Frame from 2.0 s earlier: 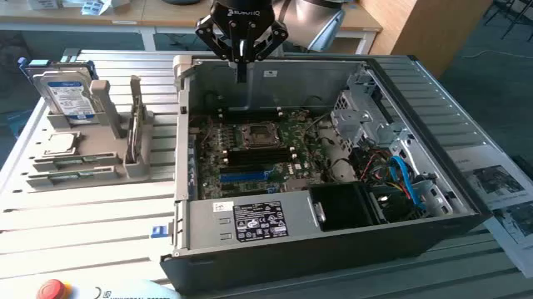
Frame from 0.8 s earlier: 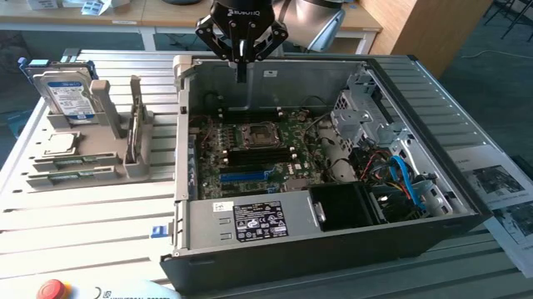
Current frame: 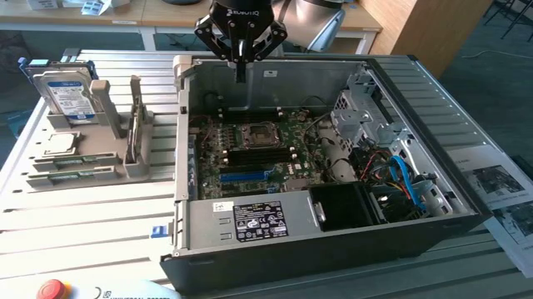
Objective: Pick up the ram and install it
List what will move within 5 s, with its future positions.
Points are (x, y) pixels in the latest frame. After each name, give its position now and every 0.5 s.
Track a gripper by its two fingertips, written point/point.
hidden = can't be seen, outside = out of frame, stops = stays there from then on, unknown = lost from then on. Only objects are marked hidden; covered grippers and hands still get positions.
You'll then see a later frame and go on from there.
gripper: (239, 81)/(239, 81) (236, 81)/(236, 81) (231, 81)/(231, 81) (227, 81)/(226, 81) (222, 82)/(221, 82) (217, 82)/(217, 82) (213, 82)/(212, 82) (208, 82)/(207, 82) (201, 82)/(201, 82) (194, 82)/(193, 82) (185, 83)/(185, 83)

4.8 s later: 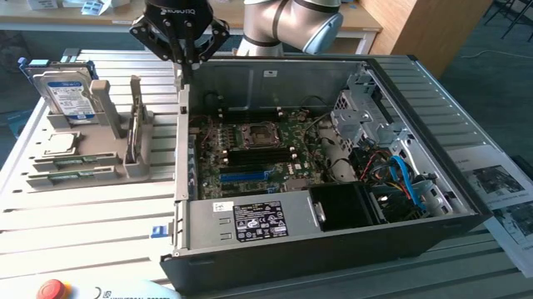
gripper: (188, 83)/(188, 83) (180, 83)/(179, 83) (170, 83)/(170, 83) (160, 83)/(160, 83) (149, 84)/(148, 84) (137, 84)/(137, 84) (125, 84)/(125, 84) (112, 85)/(112, 85) (99, 85)/(98, 85) (86, 85)/(85, 85) (74, 85)/(73, 85)

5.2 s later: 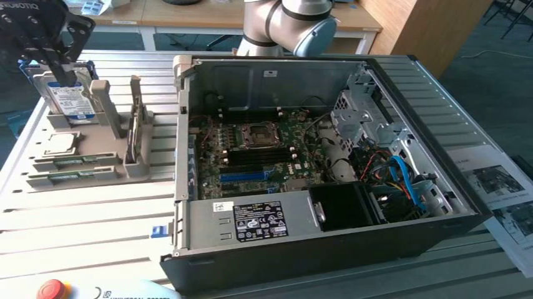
gripper: (69, 86)/(69, 86) (58, 86)/(57, 86) (49, 86)/(48, 86) (47, 86)/(47, 86) (47, 86)/(47, 86) (48, 84)/(48, 84) (50, 80)/(49, 80) stops

